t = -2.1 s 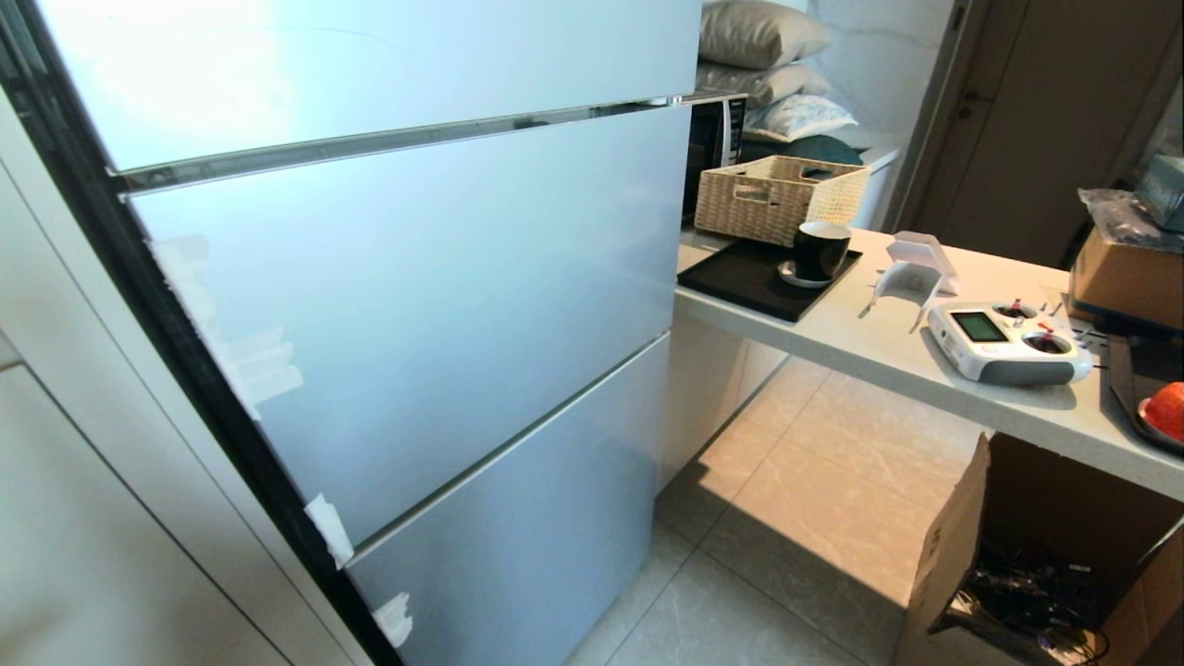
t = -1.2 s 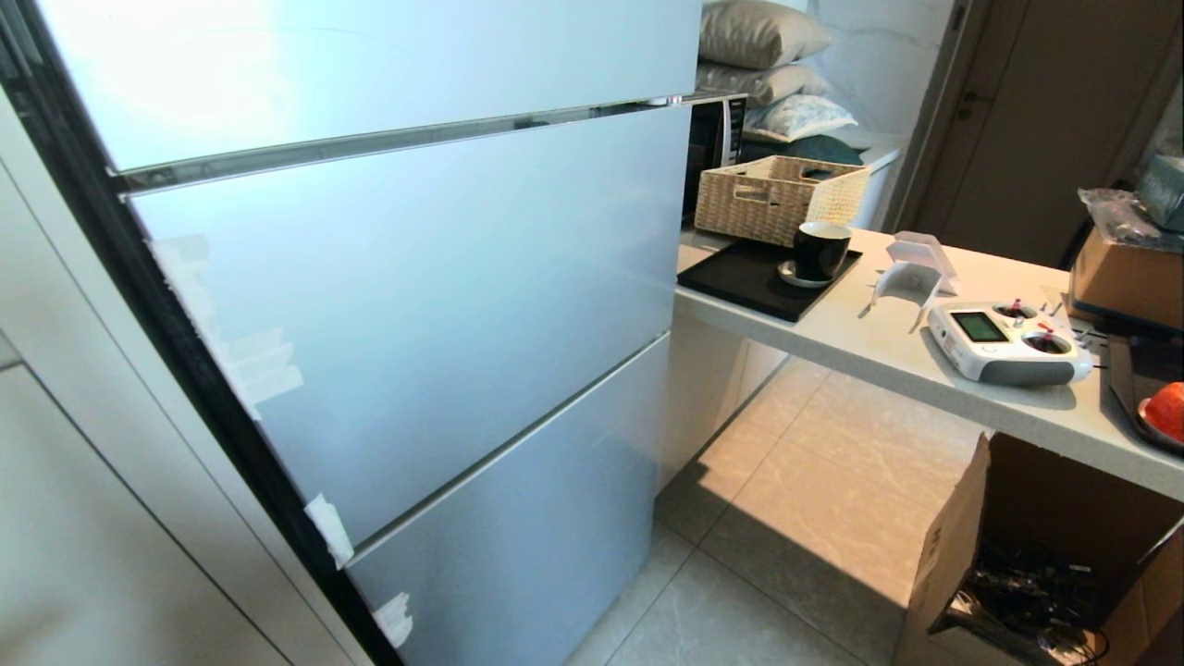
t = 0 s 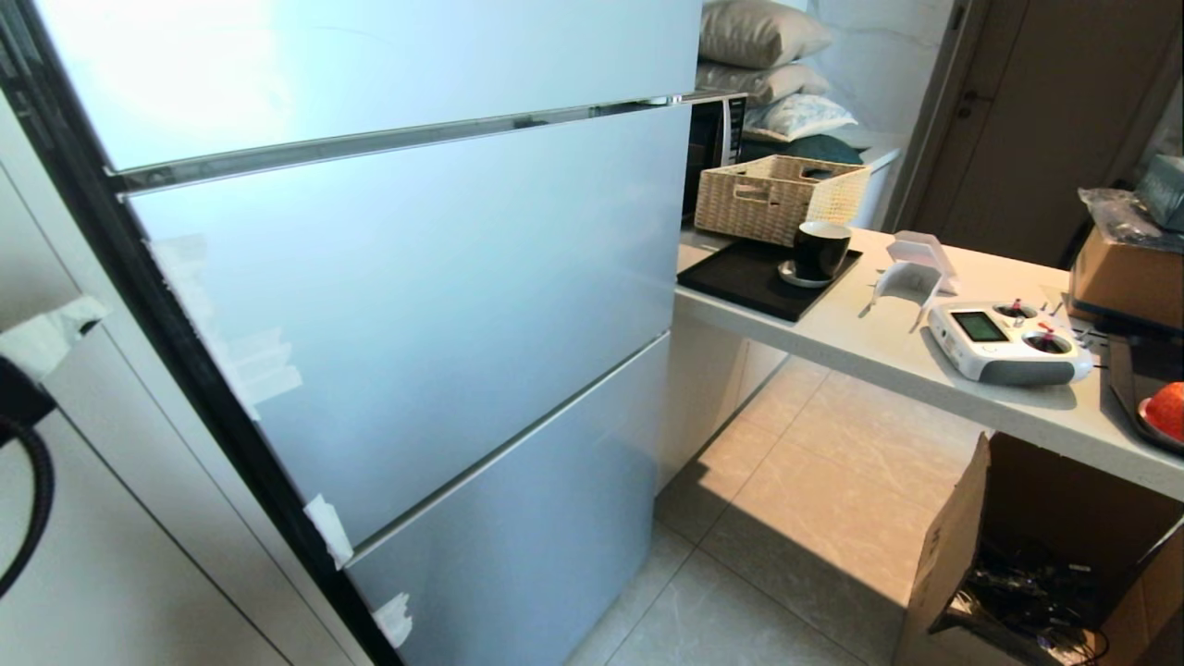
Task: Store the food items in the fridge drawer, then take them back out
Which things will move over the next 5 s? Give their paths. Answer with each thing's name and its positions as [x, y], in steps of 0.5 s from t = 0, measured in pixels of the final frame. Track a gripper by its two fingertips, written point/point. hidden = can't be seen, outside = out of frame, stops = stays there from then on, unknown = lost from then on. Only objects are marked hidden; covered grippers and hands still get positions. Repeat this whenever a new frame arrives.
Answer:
silver fridge door: [440, 296] [440, 296] [440, 296] [444, 301] [451, 310] [469, 329] [542, 355] [793, 369] [914, 335] [925, 299] [918, 282]
robot's left gripper: [85, 286]/[88, 284] [135, 256]/[139, 254] [167, 281]/[171, 279] [225, 297]/[229, 296] [251, 310]/[254, 309] [302, 342]/[305, 341] [348, 394]/[349, 393] [298, 383]/[300, 383] [110, 465]/[115, 465] outside outside

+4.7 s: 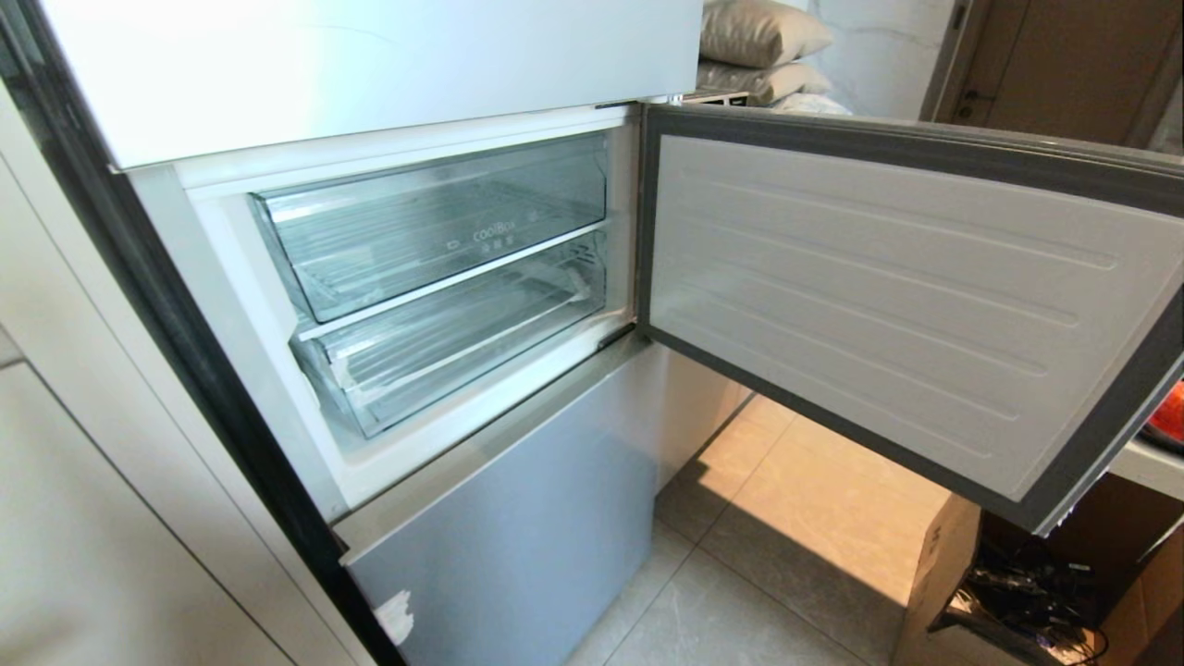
silver fridge door: [921, 289] [917, 279] [916, 276] [976, 287] [1053, 320] [1108, 365] [1156, 403] stops
clear plastic drawer: [455, 329] [455, 329] [455, 329] [546, 321] [686, 322] [816, 336] [929, 348] stops
robot's right gripper: outside outside outside outside outside outside outside outside [1051, 542]/[1107, 530] [902, 465]/[964, 449] [821, 395]/[896, 384]

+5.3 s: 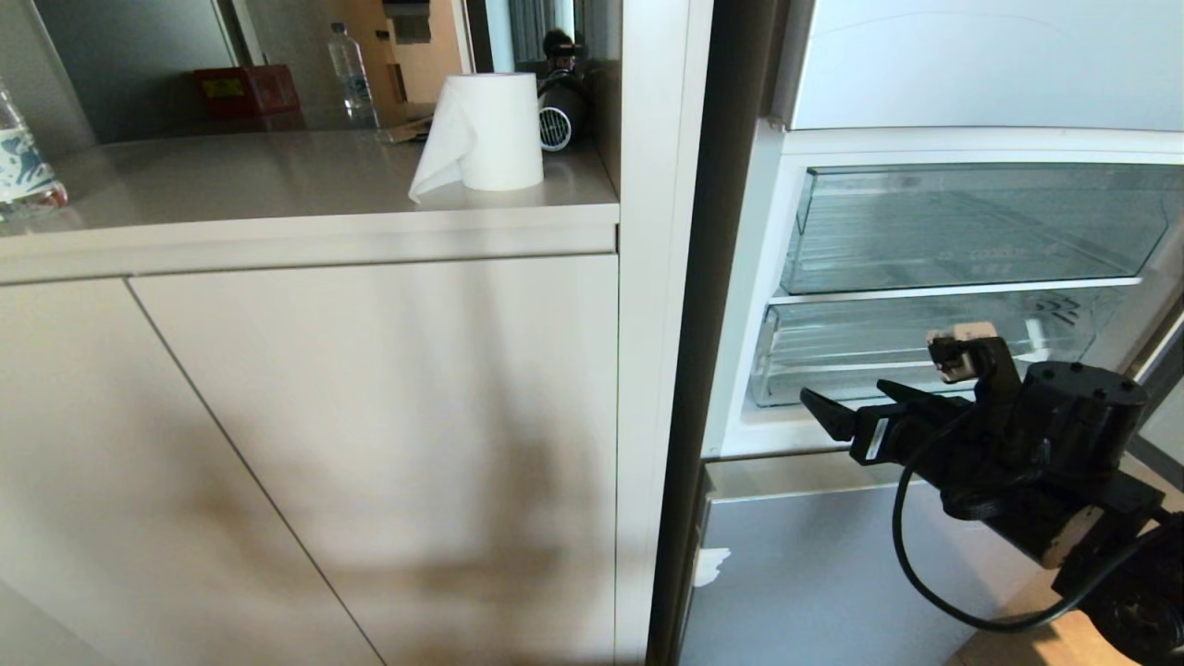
clear plastic drawer: [929, 348] [929, 348] [929, 348] [929, 348] [929, 348] [932, 349] [942, 356] [963, 372] [973, 381] stops
robot's right gripper: [802, 389]/[877, 379] [778, 357]/[857, 352] [762, 344]/[839, 340] [754, 332]/[831, 330] [751, 328]/[799, 326] [752, 334]/[753, 334] [765, 354]/[767, 354] [783, 391]/[793, 390] [790, 416]/[851, 405] [898, 399]/[960, 393] [990, 307]/[993, 307]

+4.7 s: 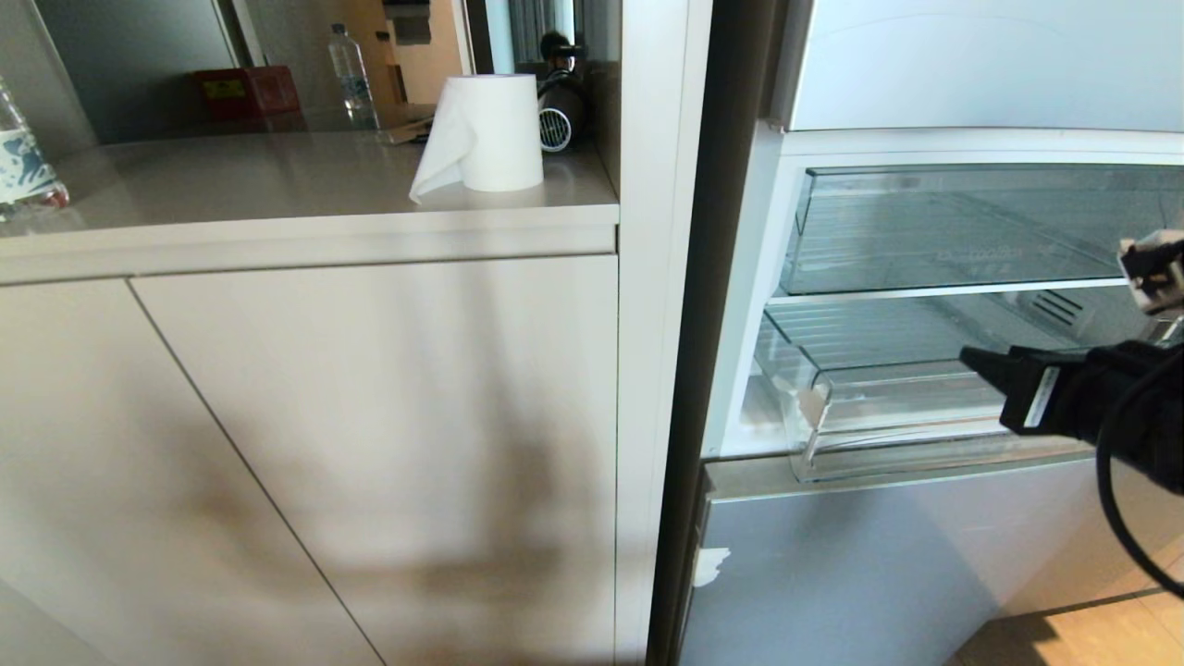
clear plastic drawer: [973, 381] [973, 381] [975, 384] [983, 397] [994, 415] [1000, 424] [1001, 426] [1001, 426] [1001, 426] [1001, 426] [986, 423]
robot's right gripper: [960, 348]/[1001, 348] [973, 305]/[975, 305] [974, 339]/[976, 339] [1002, 369]/[1004, 369] [1081, 393]/[1084, 393] [1115, 397]/[1118, 397] outside outside outside outside outside

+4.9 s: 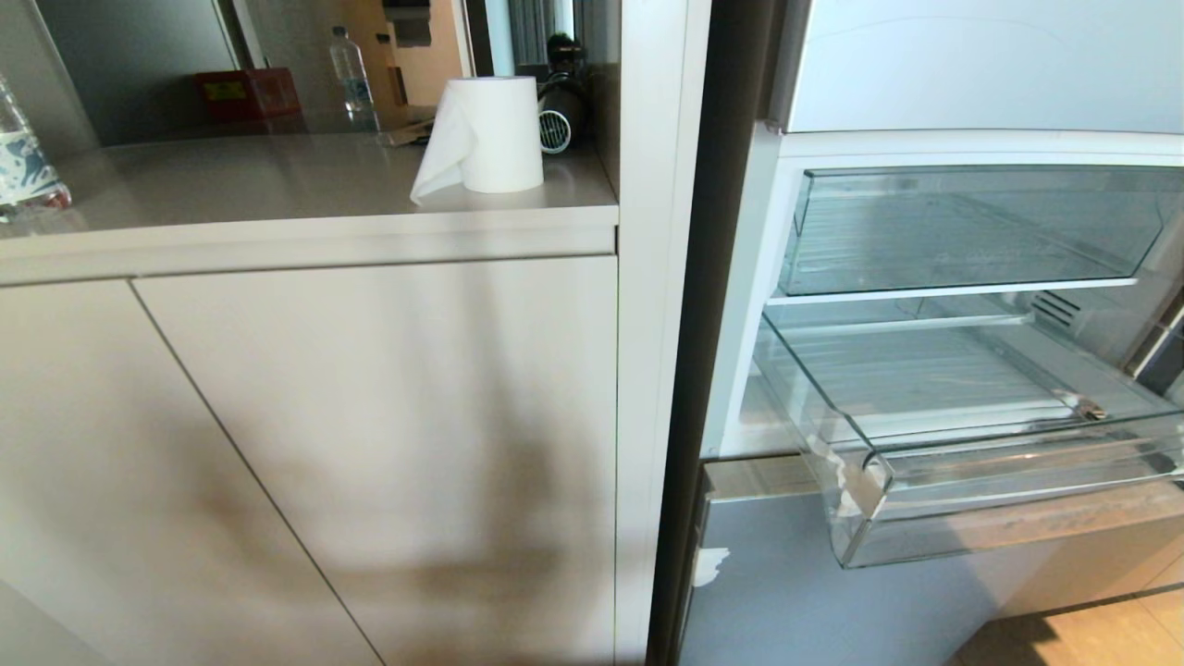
silver fridge door: [1156, 403] [1112, 367] [1068, 331] [1013, 298] [903, 277] [888, 274] stops
clear plastic drawer: [1001, 426] [891, 408] [780, 390] [656, 376] [499, 387] [479, 388] stops

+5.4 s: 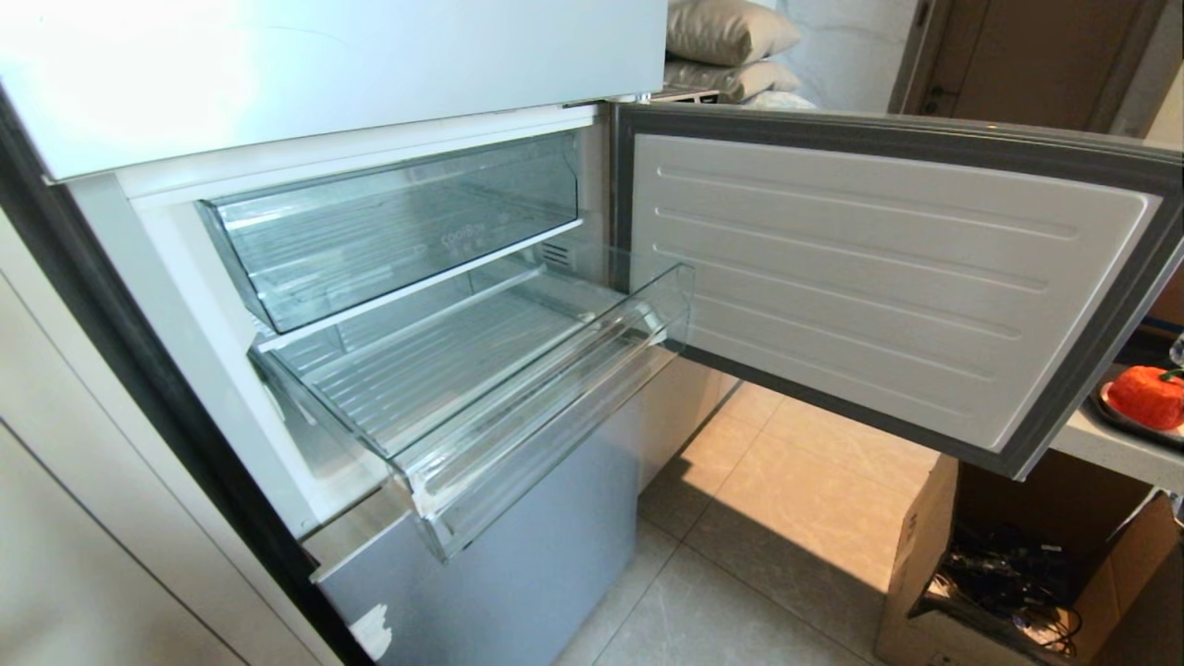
pinkish-red round fruit: hidden hidden hidden hidden hidden [1160, 542] [1140, 653] [1154, 658] stops

